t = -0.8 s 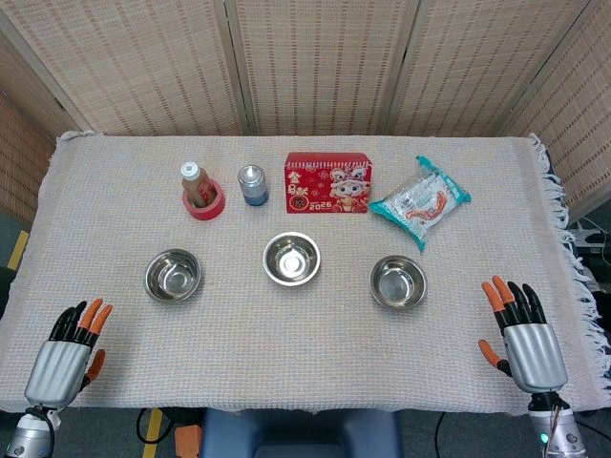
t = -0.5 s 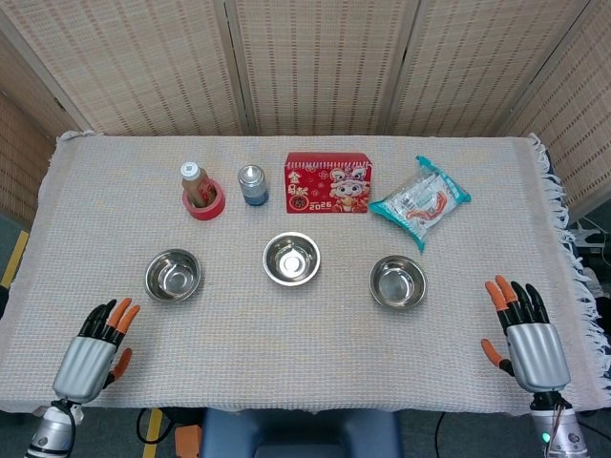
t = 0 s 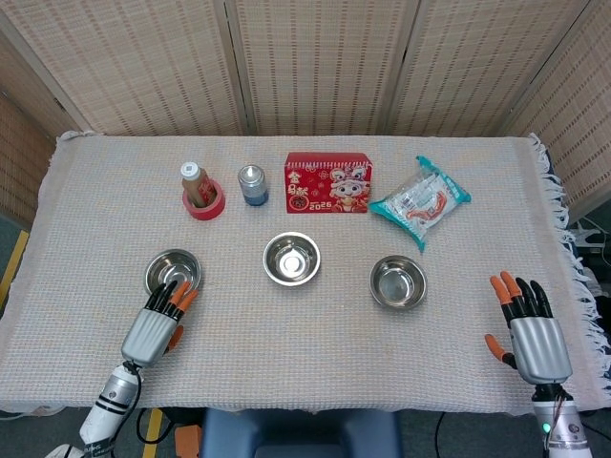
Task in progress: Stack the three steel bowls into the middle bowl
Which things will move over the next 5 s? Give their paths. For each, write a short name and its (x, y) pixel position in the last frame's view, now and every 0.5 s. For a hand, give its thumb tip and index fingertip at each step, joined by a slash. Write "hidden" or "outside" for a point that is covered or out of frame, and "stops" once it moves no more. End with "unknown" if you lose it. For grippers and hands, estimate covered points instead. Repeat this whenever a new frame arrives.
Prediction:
steel bowl: (173, 275) (173, 275) (190, 265) (231, 257) (278, 256) (287, 258) stops
steel bowl: (398, 281) (398, 281) (398, 281) (398, 281) (398, 281) (398, 281) (398, 281) (389, 285) (351, 275) (308, 263) (283, 255)
left robot hand: (181, 327)/(197, 292) (163, 307)/(173, 278) (180, 294)/(182, 267) (219, 284)/(219, 258) (262, 282)/(269, 255) (256, 287)/(269, 256) (205, 302)/(218, 262) (155, 303)/(163, 261) (133, 300)/(137, 256) (114, 299)/(114, 254) (95, 308)/(92, 262)
right robot hand: (488, 336)/(493, 278) (489, 335)/(494, 277) (491, 335)/(497, 277) (496, 334)/(505, 275) (502, 330)/(513, 271) (482, 329)/(486, 272) (431, 327)/(417, 279) (395, 318)/(383, 270) (362, 305)/(350, 252) (319, 288)/(306, 239) (310, 283)/(295, 235)

